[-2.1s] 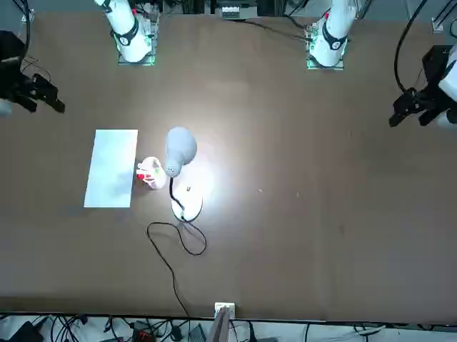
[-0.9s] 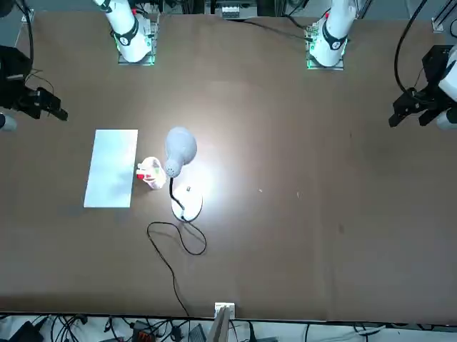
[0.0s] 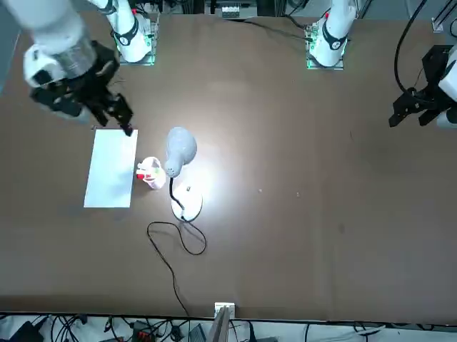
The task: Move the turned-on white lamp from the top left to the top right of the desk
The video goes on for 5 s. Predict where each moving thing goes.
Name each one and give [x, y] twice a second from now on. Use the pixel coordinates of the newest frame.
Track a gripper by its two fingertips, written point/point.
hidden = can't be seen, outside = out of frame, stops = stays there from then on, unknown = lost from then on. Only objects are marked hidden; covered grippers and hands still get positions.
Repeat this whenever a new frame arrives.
white gooseneck desk lamp: [184, 175] [184, 175] [184, 175] [184, 175] [184, 175] [184, 175] [184, 175] [172, 182] [130, 197] [72, 200] [31, 191]
left gripper: [130, 135]/[104, 125] [174, 136]/[147, 130] [180, 146]/[154, 140] [186, 155]/[160, 150] [187, 164]/[162, 159] [186, 172]/[161, 167] [184, 178]/[163, 173] [166, 187]/[145, 180] [110, 206]/[89, 191] [72, 215]/[52, 197] outside

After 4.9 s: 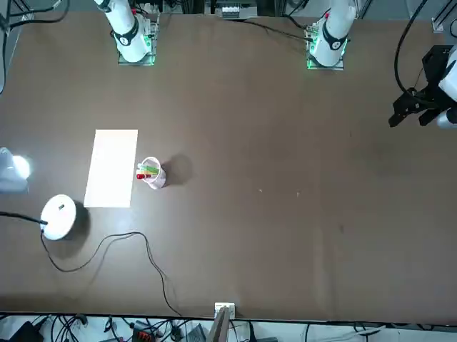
white gooseneck desk lamp: [32, 194] [32, 190] [35, 190] [37, 193] [38, 195] stops
left gripper: outside outside outside [3, 207]/[1, 182] [5, 209]/[3, 183] [8, 212]/[6, 182] [9, 213]/[8, 179] [9, 213]/[9, 176] outside outside outside

